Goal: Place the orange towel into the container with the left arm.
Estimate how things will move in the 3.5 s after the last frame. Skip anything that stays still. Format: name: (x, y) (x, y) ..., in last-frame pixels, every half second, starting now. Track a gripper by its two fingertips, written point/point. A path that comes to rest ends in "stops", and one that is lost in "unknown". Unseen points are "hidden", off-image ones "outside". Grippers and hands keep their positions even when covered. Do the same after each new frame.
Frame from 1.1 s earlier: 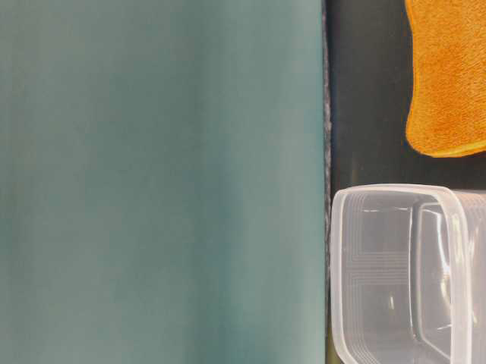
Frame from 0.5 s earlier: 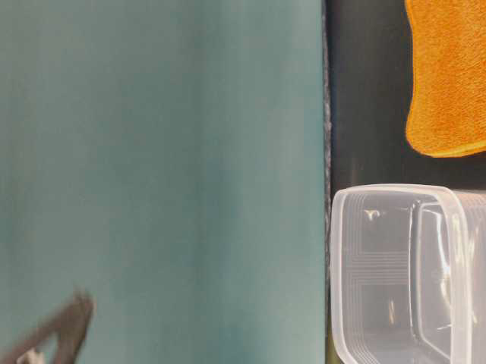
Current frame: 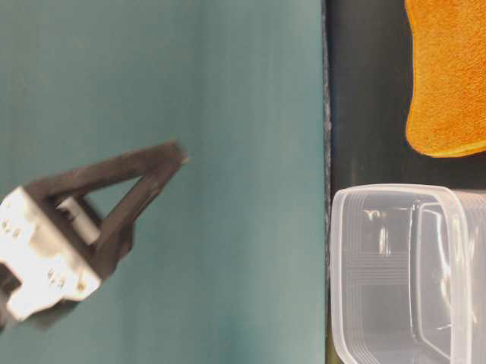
orange towel: (449, 78) (449, 78) (449, 78) (449, 78) (446, 79) (354, 93) (245, 176) (290, 273)
black robot gripper: (178, 146)/(185, 158) (329, 97)/(326, 106) (479, 47)/(466, 55) outside outside (359, 66)/(356, 69) (203, 178)/(200, 178) (251, 290)/(249, 287)

